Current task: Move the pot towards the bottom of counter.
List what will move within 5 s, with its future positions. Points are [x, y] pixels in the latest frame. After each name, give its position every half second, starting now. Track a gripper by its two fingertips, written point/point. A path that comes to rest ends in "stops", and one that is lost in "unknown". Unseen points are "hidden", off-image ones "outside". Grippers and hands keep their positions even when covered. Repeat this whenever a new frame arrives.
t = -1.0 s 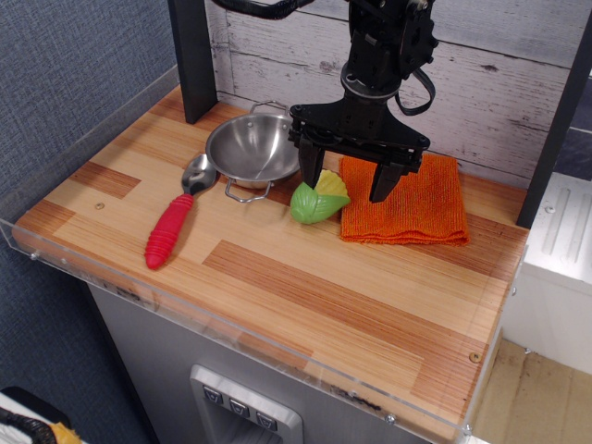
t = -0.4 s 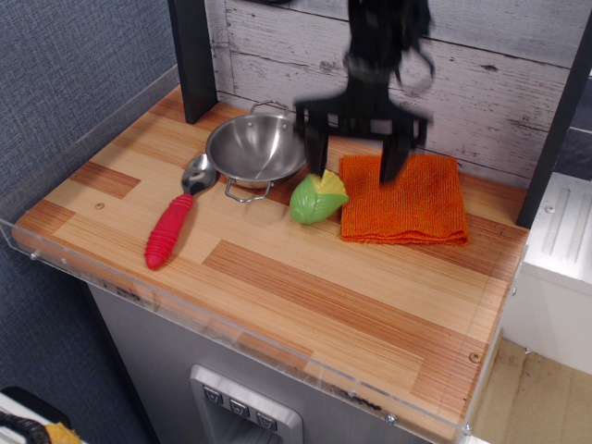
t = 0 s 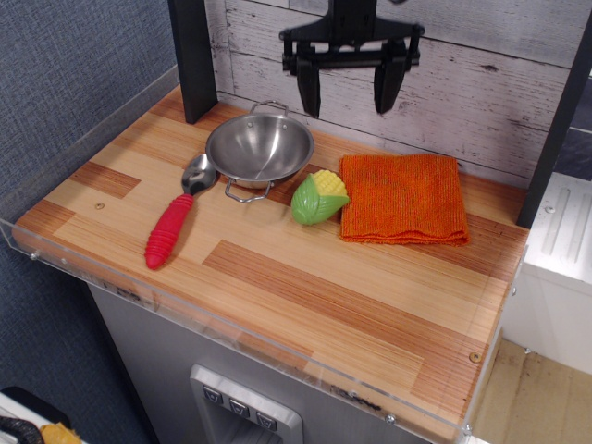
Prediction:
silver two-handled pot: [260, 151] [260, 151] [260, 151] [260, 151] [260, 151] [256, 158] [250, 160] [244, 131] [242, 84] [310, 122] [343, 185]
black robot gripper: [314, 117]/[382, 113] [307, 120]/[373, 117] [291, 122]/[354, 121] [272, 148]/[331, 143] [269, 177]/[325, 172] [288, 178]/[316, 173] [288, 173]/[307, 172] [287, 132]/[303, 131] [288, 79]/[304, 77] [361, 119]/[380, 116] [397, 187]/[416, 185]

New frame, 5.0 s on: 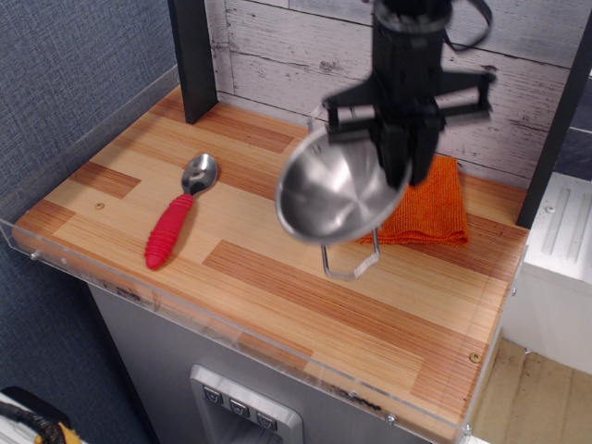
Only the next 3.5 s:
silver two-handled pot: [343, 185] [340, 245] [336, 280] [333, 284] stops
black robot gripper: [397, 187]/[416, 185] [393, 252]/[413, 253] [384, 292]/[402, 294] [369, 293]/[413, 294] [353, 292]/[428, 290] [353, 263]/[432, 258] [352, 233]/[435, 225] [324, 184]/[403, 172]

